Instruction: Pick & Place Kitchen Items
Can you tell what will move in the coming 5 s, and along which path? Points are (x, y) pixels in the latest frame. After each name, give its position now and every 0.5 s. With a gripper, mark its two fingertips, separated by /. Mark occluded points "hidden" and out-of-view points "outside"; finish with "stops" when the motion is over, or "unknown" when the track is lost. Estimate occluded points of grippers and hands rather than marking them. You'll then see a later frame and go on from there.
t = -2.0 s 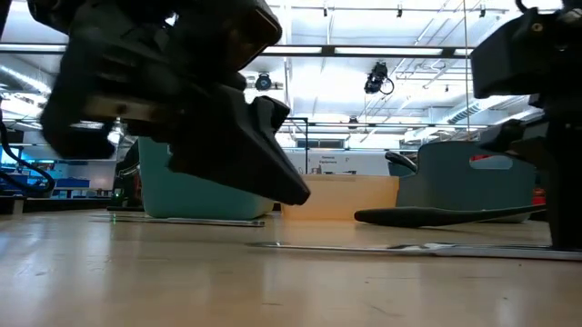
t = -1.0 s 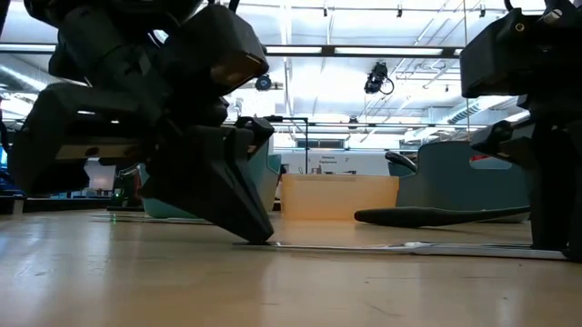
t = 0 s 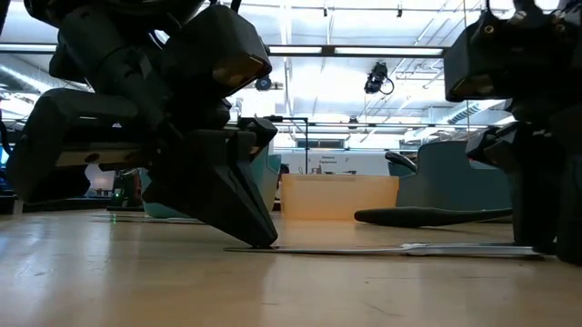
silver table knife: (397, 250) (397, 250) (397, 250) (403, 236) (414, 216) hidden hidden (467, 8) (464, 18) hidden hidden
robot's left gripper: (239, 276)/(238, 276) (238, 276)/(238, 276) (239, 230)/(236, 232) (205, 97)/(204, 97) (174, 66)/(173, 66) outside (154, 62)/(152, 61) (154, 58)/(152, 57) stops
robot's right gripper: outside/(540, 277) outside outside/(576, 280) outside/(555, 250) (545, 205)/(524, 204) (465, 9)/(453, 22) outside (481, 25)/(475, 33) (466, 22)/(463, 30) (394, 46)/(397, 50) (362, 145)/(367, 146)

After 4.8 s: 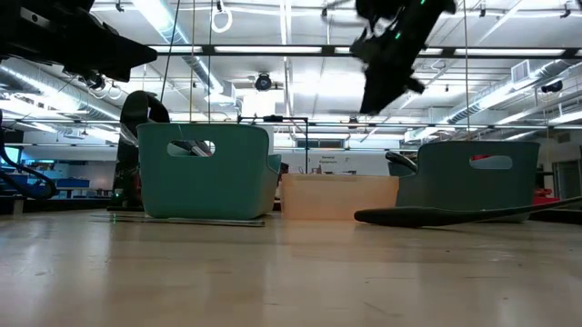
black serving spoon: (468, 215) (468, 215) (468, 215) (468, 215) (468, 215) (468, 215) (468, 215) (468, 215) (449, 204) (461, 175) (495, 135)
robot's right gripper: (366, 111)/(371, 113) (354, 171)/(359, 173) (350, 195)/(356, 196) (349, 207)/(356, 207) (331, 169)/(341, 171) (363, 57)/(368, 64) (439, 128)/(444, 146) (468, 225)/(477, 224) (468, 233)/(471, 232) (403, 76)/(402, 84) outside

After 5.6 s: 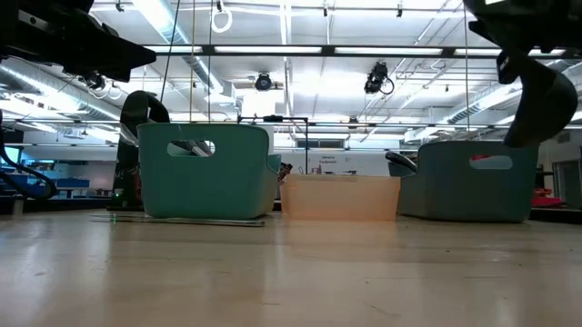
black serving spoon: (535, 86) (497, 38) (459, 56) (440, 129) (438, 160) (438, 172) (438, 177) stops
robot's right gripper: (473, 16)/(468, 25) outside (422, 40)/(426, 42) (412, 118)/(416, 119) (417, 157)/(422, 157) (412, 162)/(425, 163) (384, 50)/(389, 59) outside (454, 35)/(454, 35) (408, 63)/(408, 64) (302, 105)/(303, 107)

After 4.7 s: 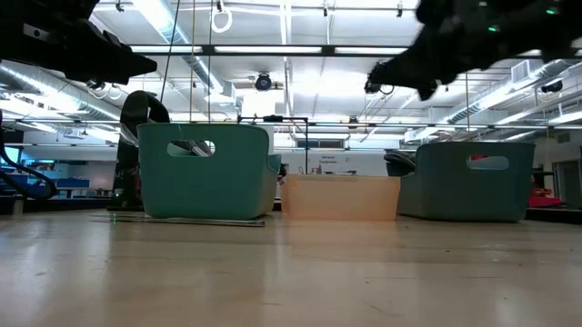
silver table knife: (178, 221) (178, 221) (178, 221) (178, 221) (178, 221) (178, 221) (186, 223) (191, 225) (192, 231) (215, 233) (217, 233)
robot's left gripper: (154, 66)/(152, 66) (154, 66)/(152, 66) (153, 68)/(152, 67) (153, 68)/(152, 67) (153, 68)/(152, 67) (153, 68)/(152, 68) (153, 68)/(152, 67) (149, 64)/(148, 64) (142, 66)/(141, 66) (139, 84)/(139, 84) (121, 181)/(120, 181)
robot's right gripper: (373, 76)/(373, 76) (262, 136)/(269, 141) (235, 194)/(251, 193) (235, 203)/(250, 202) (237, 222)/(252, 218) (239, 228)/(245, 229) (265, 253)/(269, 252) (289, 269)/(291, 266) (324, 275)/(320, 270) (350, 266)/(343, 261) (342, 264)/(337, 258)

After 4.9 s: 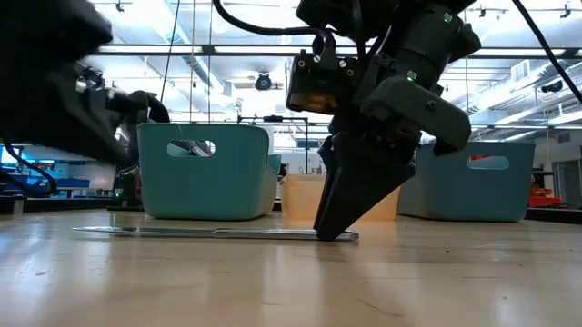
silver table knife: (216, 233) (218, 233) (218, 233) (212, 233) (233, 233) (233, 233) (252, 206) (271, 179) (308, 52) (352, 2) (402, 2)
robot's left gripper: (130, 157)/(129, 157) (107, 215)/(106, 216) (106, 224)/(106, 224) (89, 242)/(88, 242) (95, 261)/(95, 261) (99, 259)/(98, 259) (107, 178)/(105, 179) (84, 77)/(84, 77) (88, 32)/(88, 32) (116, 48)/(114, 46) (114, 51)/(113, 51)
robot's right gripper: (344, 265)/(338, 259) (340, 262)/(335, 257) (339, 262)/(334, 256) (333, 261)/(327, 254) (339, 263)/(333, 255) (344, 263)/(340, 258) (349, 245)/(345, 241) (365, 183)/(360, 181) (366, 79)/(361, 82) outside (462, 8)/(458, 15)

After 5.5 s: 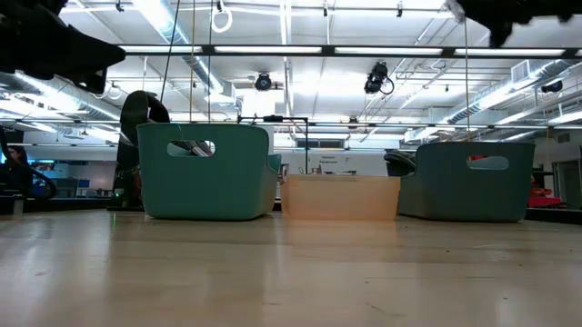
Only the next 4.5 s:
silver table knife: (451, 3) (391, 76) (344, 134) hidden hidden hidden hidden hidden hidden hidden
robot's left gripper: (121, 55)/(120, 54) (128, 58)/(127, 57) (127, 57)/(126, 56) (127, 57)/(126, 56) (127, 57)/(126, 56) (127, 57)/(126, 56) (130, 55)/(129, 54) (143, 66)/(143, 66) (131, 72)/(131, 72) (132, 67)/(132, 67)
robot's right gripper: outside/(450, 4) (358, 46)/(361, 50) (329, 142)/(333, 145) (339, 183)/(344, 184) (341, 196)/(346, 197) (339, 196)/(346, 197) (339, 46)/(339, 48) (450, 25)/(450, 25) (453, 53)/(452, 53) (449, 60)/(449, 60)

